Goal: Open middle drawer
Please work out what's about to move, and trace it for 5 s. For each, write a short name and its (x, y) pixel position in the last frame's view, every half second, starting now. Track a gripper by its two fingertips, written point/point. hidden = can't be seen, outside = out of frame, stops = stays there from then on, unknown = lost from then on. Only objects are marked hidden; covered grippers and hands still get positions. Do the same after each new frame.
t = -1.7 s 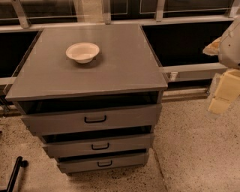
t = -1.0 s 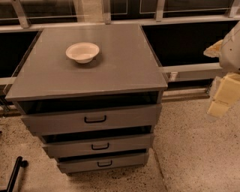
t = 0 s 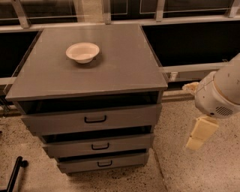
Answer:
robot gripper: (183, 88)/(189, 151) (177, 98)/(185, 160) (172, 107)/(180, 167) (169, 115)/(173, 174) (165, 124)/(167, 181) (162, 127)/(164, 181) (151, 131)/(152, 179) (143, 133)/(143, 178) (143, 133)/(143, 178) (142, 134)/(143, 178) (139, 134)/(140, 176)

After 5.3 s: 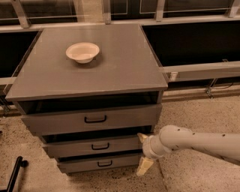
gray drawer with black handle: (99, 143) (99, 143) (99, 143) (99, 143) (99, 143) (99, 143) (99, 143) (98, 144) (98, 144) (99, 147) (99, 149)
robot gripper: (138, 134)/(139, 175) (134, 132)/(135, 171) (131, 131)/(132, 169) (128, 130)/(129, 166) (126, 128)/(127, 163) (125, 128)/(126, 164) (125, 129)/(126, 164) (126, 131)/(127, 166) (126, 133)/(127, 168) (130, 138)/(131, 174) (133, 143)/(134, 179)

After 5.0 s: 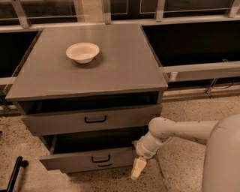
gray drawer with black handle: (99, 149) (99, 151) (99, 152) (99, 153) stops
robot gripper: (133, 143)/(134, 179) (135, 146)/(137, 182) (138, 149)/(140, 186) (139, 151)/(142, 189) (136, 146)/(139, 183) (133, 140)/(137, 178) (132, 141)/(136, 178) (132, 145)/(136, 181) (134, 147)/(137, 183) (135, 150)/(139, 187) (139, 152)/(142, 190)

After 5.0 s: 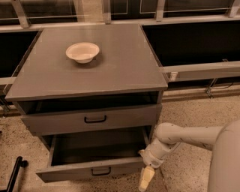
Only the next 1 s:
gray drawer with black handle: (99, 155) (99, 158) (99, 161)
robot gripper: (139, 152)/(142, 190) (142, 157)/(147, 190) (146, 163)/(151, 190)

